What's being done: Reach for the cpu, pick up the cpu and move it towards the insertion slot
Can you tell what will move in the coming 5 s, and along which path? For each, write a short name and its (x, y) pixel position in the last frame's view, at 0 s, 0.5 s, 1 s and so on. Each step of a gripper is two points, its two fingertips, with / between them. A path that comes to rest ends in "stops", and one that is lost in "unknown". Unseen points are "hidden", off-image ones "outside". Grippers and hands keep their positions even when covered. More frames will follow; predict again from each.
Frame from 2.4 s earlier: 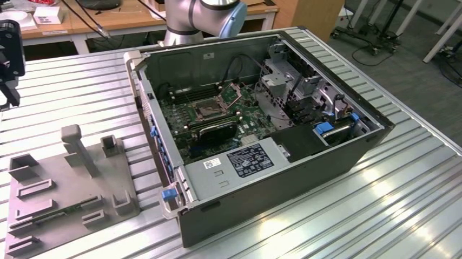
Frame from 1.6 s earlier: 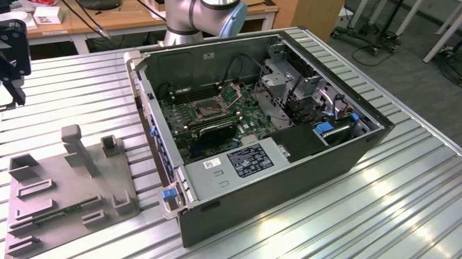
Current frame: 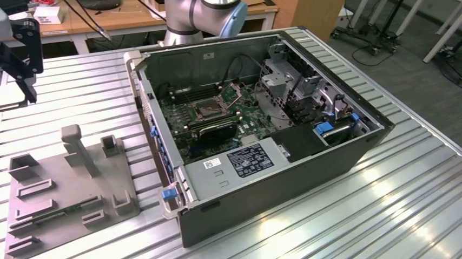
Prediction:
square silver cpu: (9, 96) (11, 95) (14, 95) (16, 94) (19, 94) (22, 93) (24, 93) (27, 92) (29, 92) (32, 91) (36, 90)
gripper: (0, 111)/(30, 102) (0, 110)/(33, 102) (0, 109)/(37, 101) (0, 109)/(40, 100) (3, 108)/(43, 99) (5, 108)/(46, 99) (8, 107)/(49, 98) (10, 107)/(51, 98) (13, 106)/(53, 97) (16, 106)/(56, 97) (19, 105)/(59, 97)

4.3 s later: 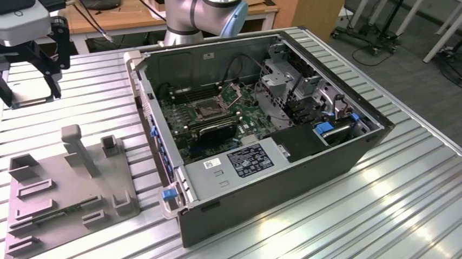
square silver cpu: (31, 91) (35, 91) (38, 90) (42, 90) (45, 89) (48, 89) (49, 89) stops
gripper: (14, 106)/(55, 97) (18, 105)/(58, 97) (22, 105)/(61, 96) (26, 104)/(65, 96) (29, 104)/(68, 95) (32, 103)/(71, 94) (33, 103)/(72, 94) stops

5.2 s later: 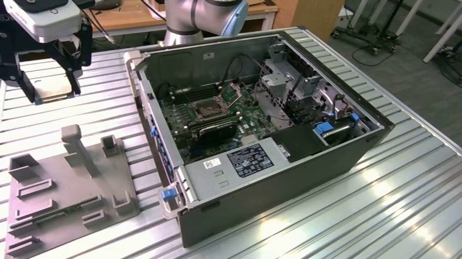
square silver cpu: (53, 88) (54, 88) (55, 88) (56, 88) (57, 87) (57, 87) (58, 87) (59, 87) stops
gripper: (37, 102)/(75, 94) (38, 102)/(76, 94) (39, 102)/(77, 94) (40, 101)/(78, 94) (41, 101)/(79, 93) (42, 101)/(80, 93) (43, 101)/(80, 93) (44, 101)/(81, 93) stops

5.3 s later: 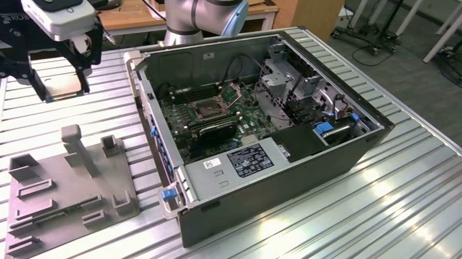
square silver cpu: (63, 86) (64, 86) (64, 86) (65, 86) (66, 86) (67, 86) (68, 86) (69, 86) (69, 85) stops
gripper: (47, 100)/(84, 92) (48, 100)/(85, 92) (49, 100)/(86, 91) (50, 100)/(87, 91) (51, 100)/(88, 91) (52, 99)/(88, 91) (52, 99)/(89, 91) (53, 99)/(90, 91) (54, 99)/(90, 91) stops

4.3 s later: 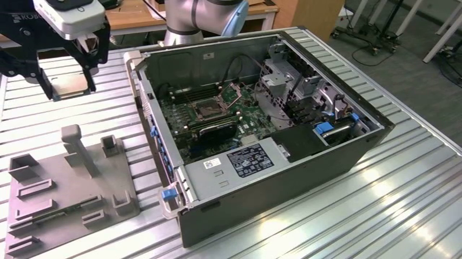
square silver cpu: (70, 85) (72, 85) (74, 84) (76, 84) (77, 84) (78, 84) (79, 83) (80, 83) stops
gripper: (55, 99)/(91, 91) (57, 98)/(93, 90) (59, 98)/(95, 90) (61, 98)/(97, 90) (62, 98)/(98, 89) (64, 97)/(99, 89) (65, 97)/(99, 89) (66, 97)/(100, 89) stops

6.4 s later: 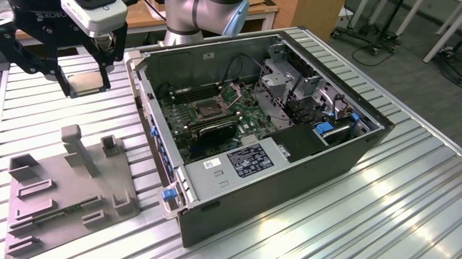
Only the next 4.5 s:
square silver cpu: (85, 83) (86, 82) (88, 82) (89, 82) (90, 82) (91, 82) (92, 81) stops
gripper: (71, 96)/(105, 88) (73, 96)/(107, 88) (74, 96)/(108, 88) (75, 95)/(109, 87) (77, 95)/(110, 87) (78, 95)/(111, 87) (79, 94)/(112, 87) stops

